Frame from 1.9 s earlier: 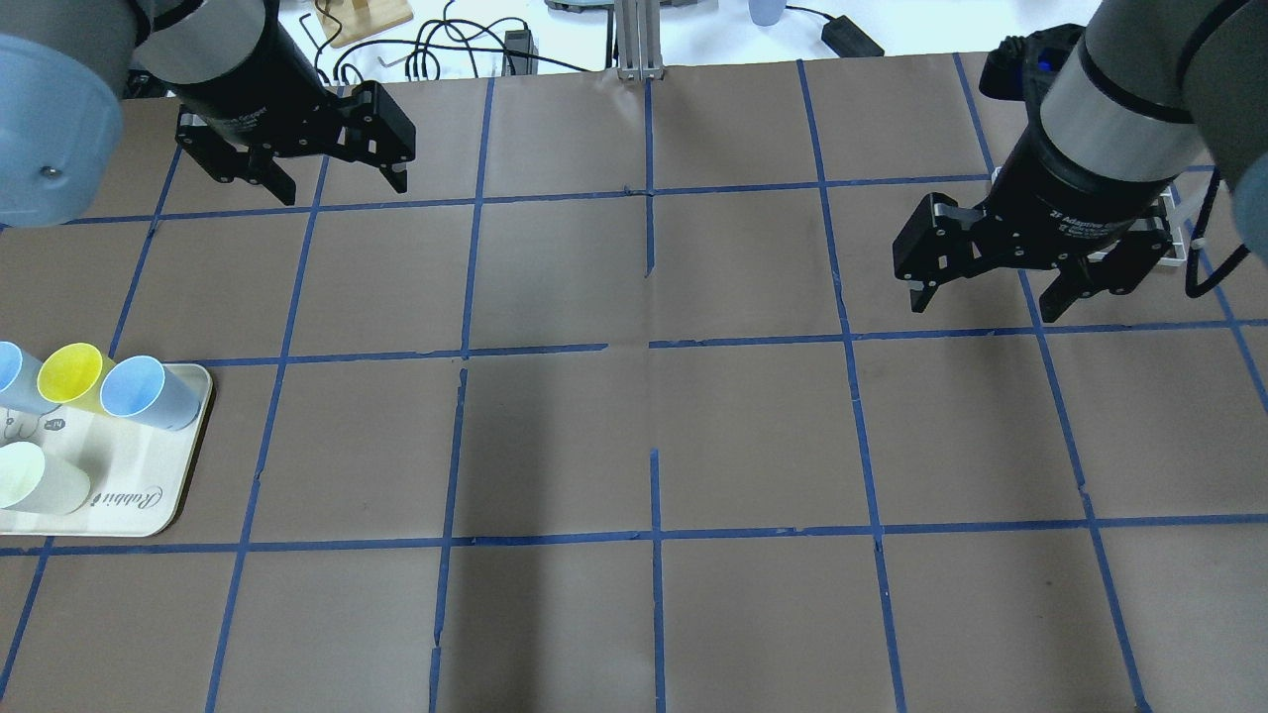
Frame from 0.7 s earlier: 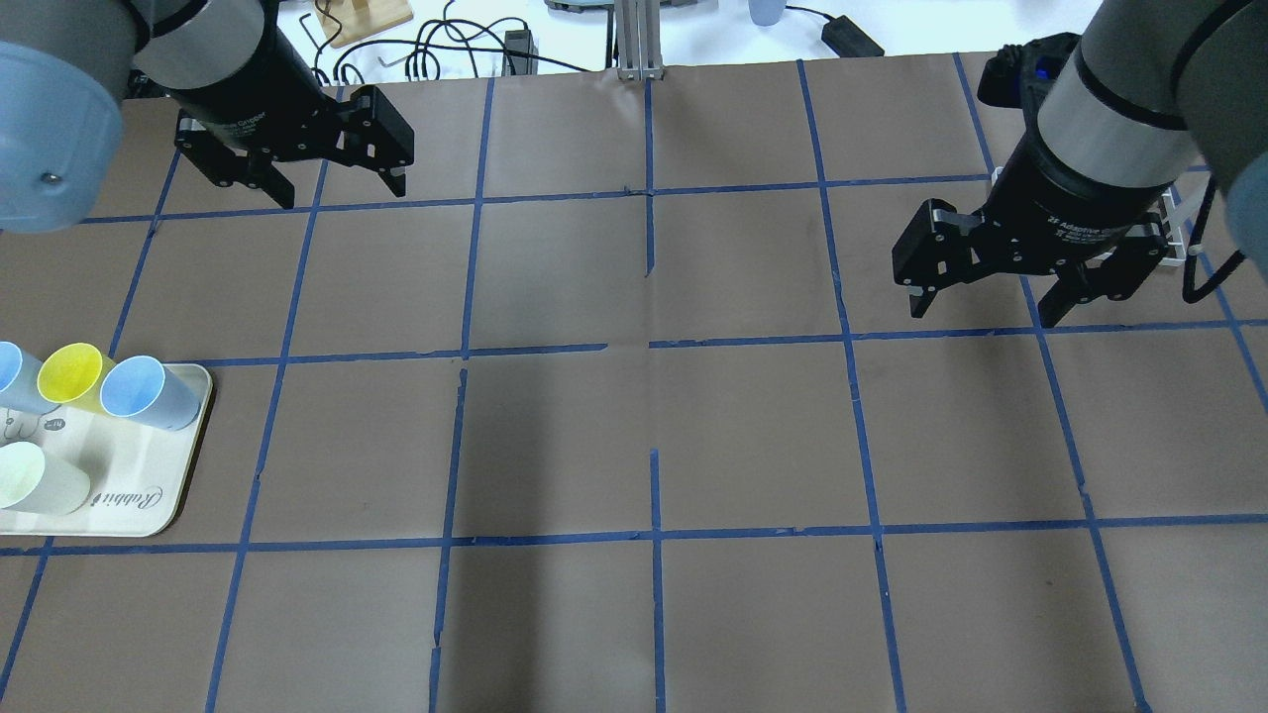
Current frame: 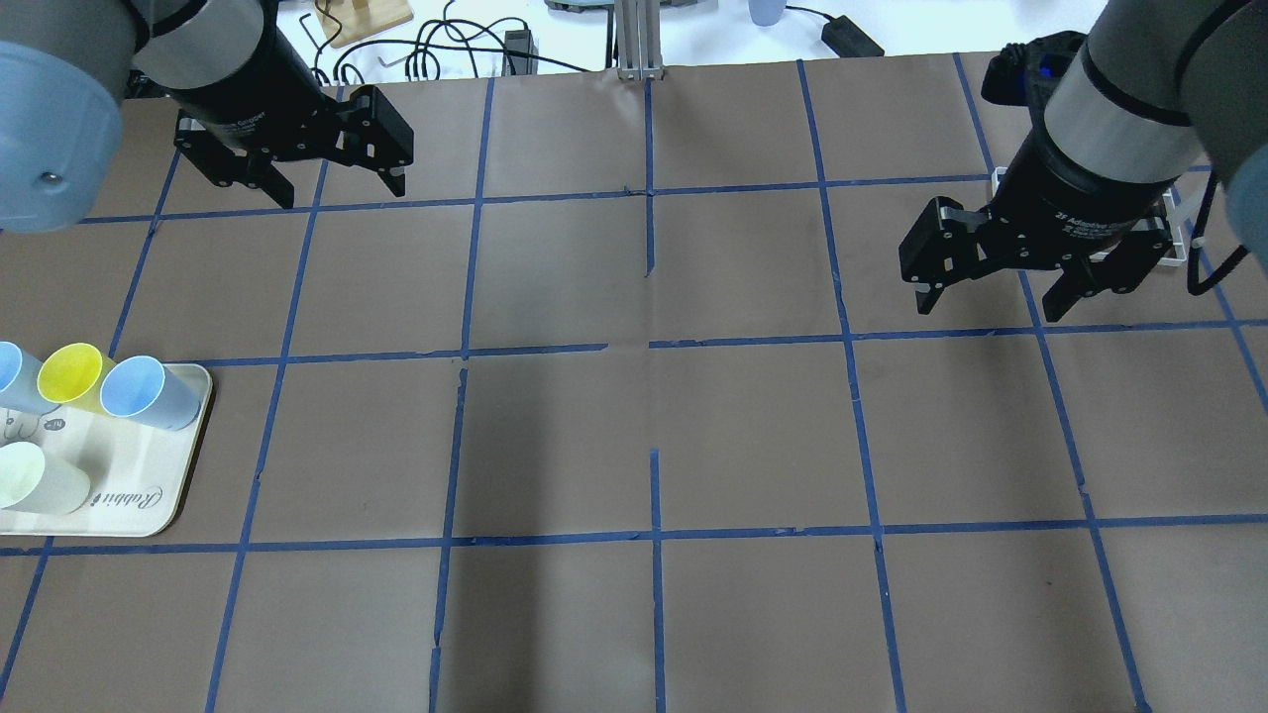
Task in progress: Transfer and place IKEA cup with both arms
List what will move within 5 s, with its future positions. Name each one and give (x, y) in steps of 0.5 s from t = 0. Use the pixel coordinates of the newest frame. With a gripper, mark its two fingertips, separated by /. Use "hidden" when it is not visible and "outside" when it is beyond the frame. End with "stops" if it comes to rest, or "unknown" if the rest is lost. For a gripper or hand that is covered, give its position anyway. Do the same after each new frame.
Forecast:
robot's right gripper: (927, 304)/(1044, 312) (1000, 281)/(1111, 277) (1073, 238)/(1172, 217) (1112, 218)/(1194, 189) (1114, 206)/(1183, 170) (1100, 210)/(1159, 170) (1091, 214)/(1148, 173) (1084, 220)/(1139, 181) (1081, 222)/(1131, 187) (1086, 216)/(1129, 186) (1090, 211)/(1128, 184)

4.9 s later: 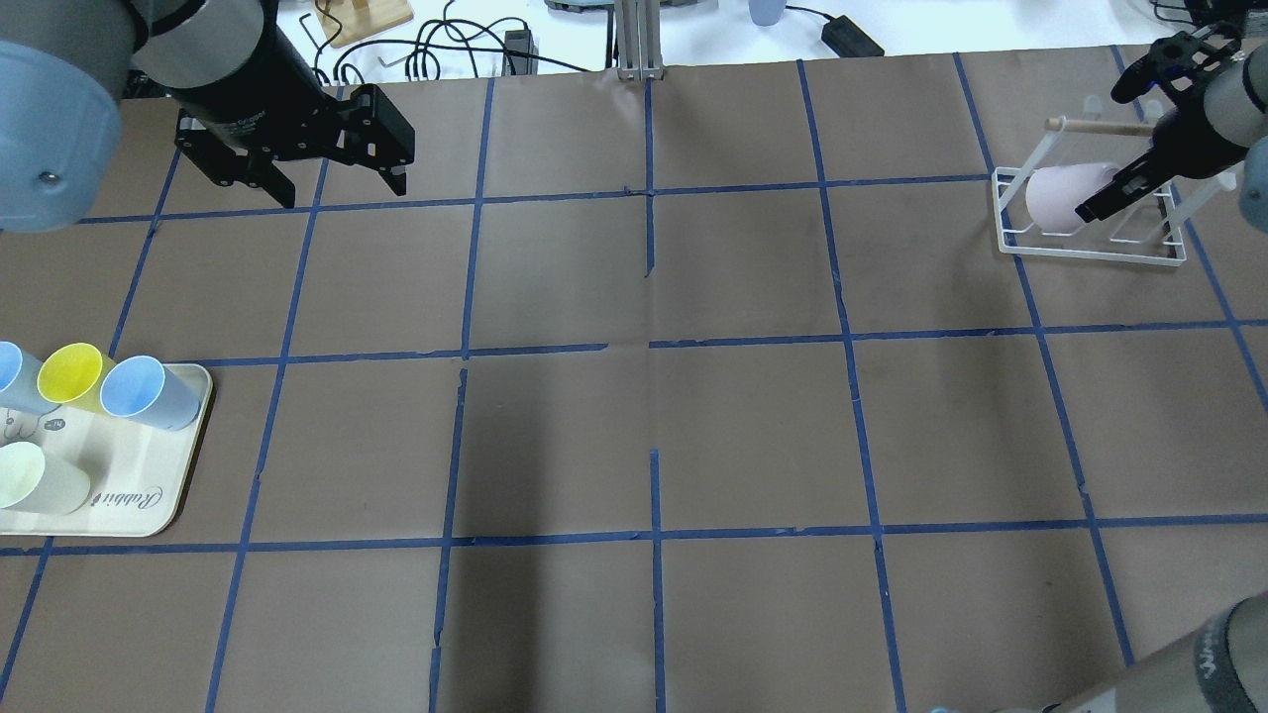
pale pink cup: (1074, 194) (1086, 186) (1100, 178) (1117, 175) (1093, 178) (1006, 180) (916, 178) (826, 177) (762, 175) (726, 173) (712, 176)
robot's left gripper: (297, 199)/(398, 187) (299, 200)/(400, 188) (307, 201)/(406, 187) (338, 220)/(424, 192) (414, 218)/(460, 155) (490, 184)/(496, 110) (516, 169)/(503, 97) (558, 167)/(549, 89) (641, 192)/(647, 120) (665, 184)/(674, 113) (676, 160)/(689, 88)
robot's right gripper: (1090, 212)/(1127, 185) (1096, 207)/(1134, 179) (1117, 195)/(1158, 165) (1136, 193)/(1179, 162) (1137, 194)/(1179, 163) (1003, 197)/(1031, 178) (902, 200)/(912, 196) (857, 199)/(857, 207) (786, 191)/(786, 205) (752, 186)/(753, 203) (728, 192)/(731, 209)

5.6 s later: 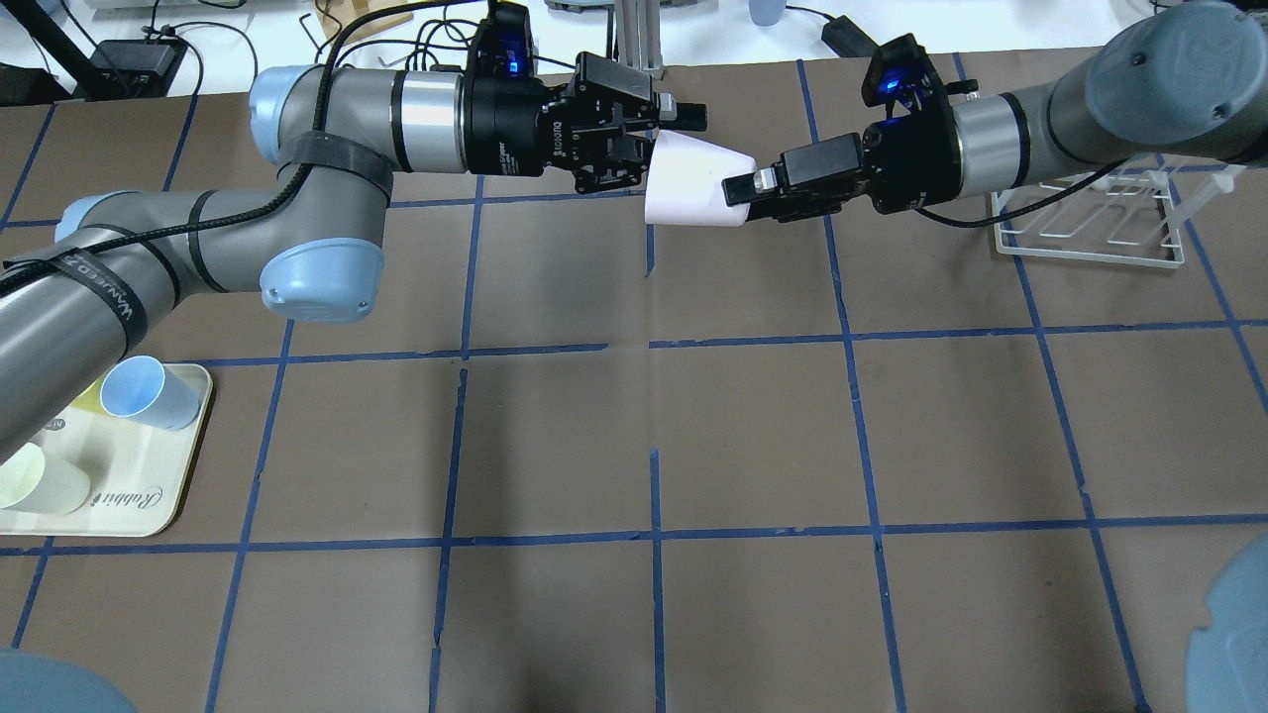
pale pink cup: (697, 180) (697, 171) (699, 164) (686, 164) (642, 153) (561, 204) (418, 311) (255, 364) (138, 401) (88, 434) (81, 461)
robot's left gripper: (694, 153)/(705, 111) (700, 134)/(701, 129) (696, 130)/(697, 126) (684, 130)/(685, 126) (644, 115)/(646, 112) (584, 164)/(586, 162) (446, 288)/(450, 287) (292, 359)/(297, 359) (174, 386)/(179, 386) (123, 421)/(126, 422) (117, 449)/(121, 449)
robot's right gripper: (725, 193)/(728, 211) (724, 190)/(727, 209) (734, 161)/(737, 199) (770, 156)/(775, 204) (838, 128)/(850, 192) (910, 145)/(972, 202) (974, 187)/(1074, 223) (955, 222)/(1075, 240) (911, 267)/(1024, 282) (881, 261)/(996, 268) (887, 277)/(1000, 282)

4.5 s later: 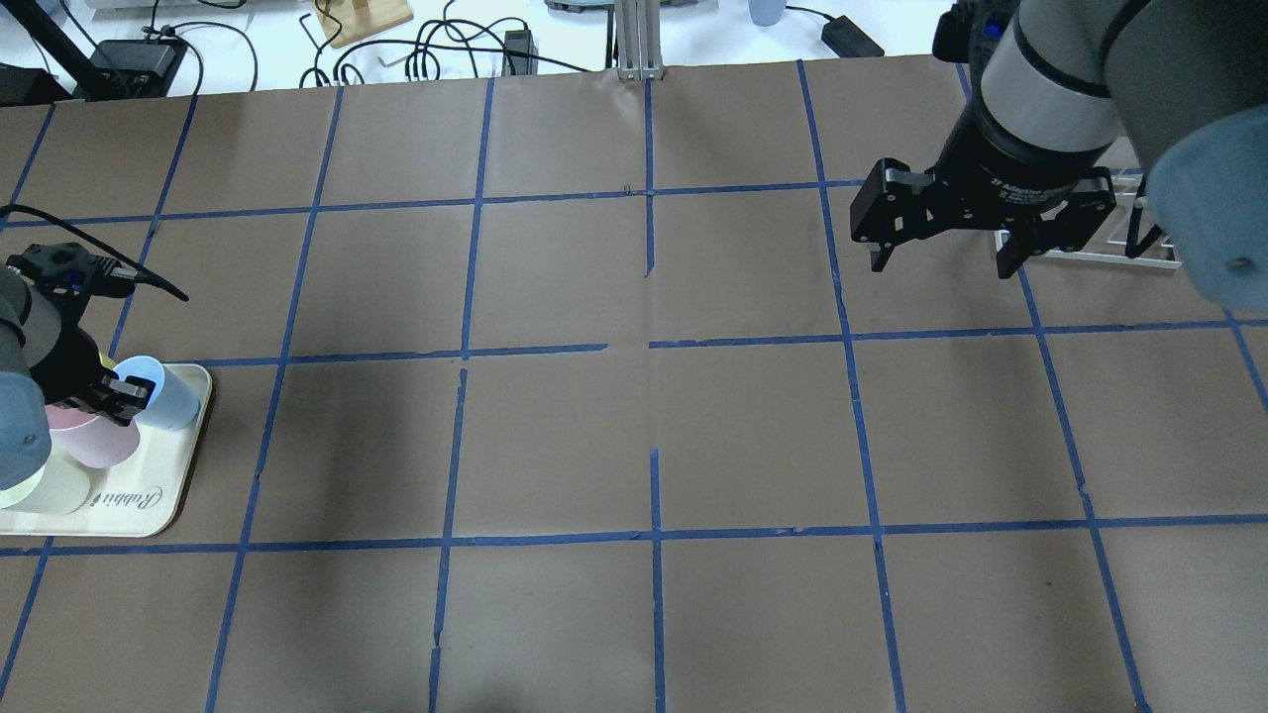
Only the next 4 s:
pale pink cup: (89, 432) (82, 458) (86, 465) (102, 471) stops
robot's left gripper: (124, 417)/(128, 417) (118, 448)/(121, 449) (121, 454)/(124, 455) (120, 455)/(123, 456) (89, 443)/(140, 453) (95, 400)/(171, 415) (110, 349)/(191, 361) (196, 308)/(289, 312) (285, 279)/(385, 278)
robot's right gripper: (882, 262)/(997, 269) (886, 276)/(1000, 280) (892, 279)/(1005, 283) (903, 279)/(1016, 281) stops

